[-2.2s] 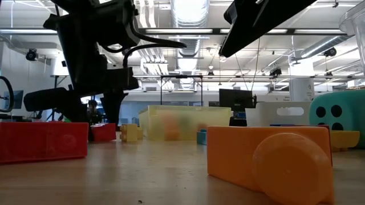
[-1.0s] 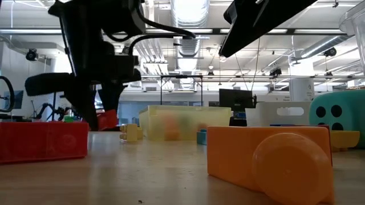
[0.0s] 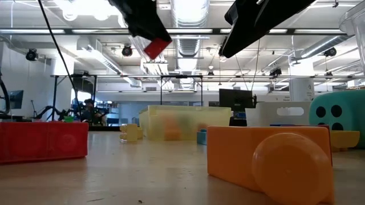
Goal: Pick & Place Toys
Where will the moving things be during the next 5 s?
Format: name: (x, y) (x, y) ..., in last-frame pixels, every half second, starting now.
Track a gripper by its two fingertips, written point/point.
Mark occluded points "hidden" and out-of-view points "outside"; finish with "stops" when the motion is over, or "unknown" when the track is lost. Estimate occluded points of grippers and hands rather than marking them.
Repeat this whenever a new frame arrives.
small red toy block: (158, 46) (157, 67) (157, 87) (156, 104) hidden hidden hidden hidden hidden hidden hidden
robot's left gripper: (166, 45)/(168, 41) (169, 73)/(173, 71) (164, 92)/(169, 91) (163, 105)/(167, 105) (162, 114)/(167, 115) (159, 117)/(163, 117) (159, 118)/(163, 118) (156, 119)/(163, 120) (155, 118)/(163, 119) (148, 109)/(157, 108) (132, 99)/(140, 95)

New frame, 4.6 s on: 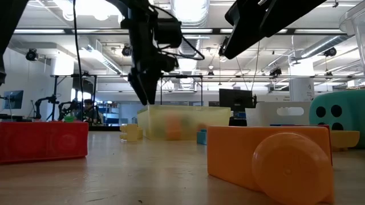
yellow studded toy block: (129, 133) (129, 133) (129, 133) (129, 133) (129, 133) (129, 133) (129, 133) (126, 118) (121, 94) (153, 59) (156, 67)
robot's left gripper: (145, 105)/(152, 104) (129, 101)/(134, 98) (127, 114)/(131, 116) (130, 121)/(134, 123) (129, 133)/(133, 137) (129, 135)/(132, 138) (129, 136)/(131, 138) (121, 138)/(121, 138) (119, 102)/(119, 99) (154, 64)/(157, 59) (150, 62)/(153, 58)

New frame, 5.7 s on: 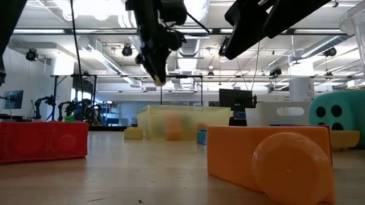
robot's left gripper: (158, 82)/(161, 81) (160, 106)/(163, 104) (153, 121)/(157, 120) (152, 122)/(155, 121) (149, 124)/(154, 123) (148, 124)/(156, 123) (147, 121)/(156, 120) (152, 104)/(162, 102) (144, 83)/(150, 81) (129, 102)/(132, 102) (129, 108)/(135, 109)
robot's right gripper: (268, 36)/(230, 57) (288, 29)/(239, 56) (289, 29)/(240, 56) (289, 29)/(240, 56) (289, 29)/(240, 56) (289, 29)/(239, 56) (289, 29)/(239, 56) (289, 30)/(240, 56) (293, 29)/(243, 57) stops

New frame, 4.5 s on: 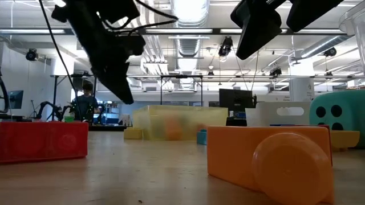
yellow toy block: (133, 133) (133, 133) (133, 133) (133, 133) (133, 133) (133, 133) (132, 134) (131, 134) (127, 119) (143, 77) (148, 87)
robot's left gripper: (129, 102)/(132, 102) (129, 108)/(135, 109) (131, 112)/(139, 115) (135, 117)/(145, 121) (137, 124)/(138, 127) (136, 129)/(131, 136) (135, 136)/(128, 142) (130, 139)/(128, 141) (122, 130)/(122, 129) (140, 82)/(143, 77) (148, 90)/(150, 88)

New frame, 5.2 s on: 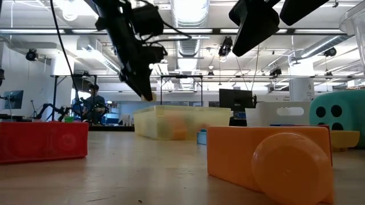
yellow toy block: (149, 97) (151, 99) (152, 99) (157, 106) hidden hidden hidden hidden hidden hidden hidden
robot's left gripper: (147, 100)/(150, 99) (150, 103)/(153, 102) (150, 102)/(154, 101) (158, 109)/(162, 109) (147, 121)/(150, 121) (148, 124)/(152, 124) (147, 125)/(151, 125) (143, 124)/(152, 124) (142, 118)/(152, 118) (137, 93)/(141, 88) (90, 59)/(44, 40)
robot's right gripper: (285, 23)/(238, 54) (273, 5)/(230, 45) (267, 2)/(225, 42) (266, 0)/(222, 38) stops

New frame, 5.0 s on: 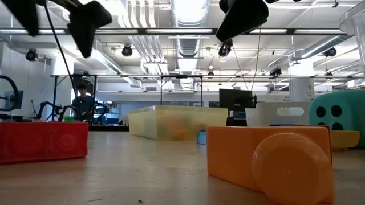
large red two-stud block: (42, 142) (42, 142) (42, 142) (42, 142) (42, 142) (42, 142) (43, 142) (47, 140) (46, 134) (54, 125) (78, 84)
robot's left gripper: (90, 59)/(44, 40) (74, 70)/outside (52, 101)/outside (67, 112)/outside (73, 114)/(18, 93) (87, 122)/(66, 120) (79, 139)/(54, 146) (77, 141)/(60, 145) (79, 144)/(73, 145) (78, 142)/(78, 142) (106, 82)/(106, 82)

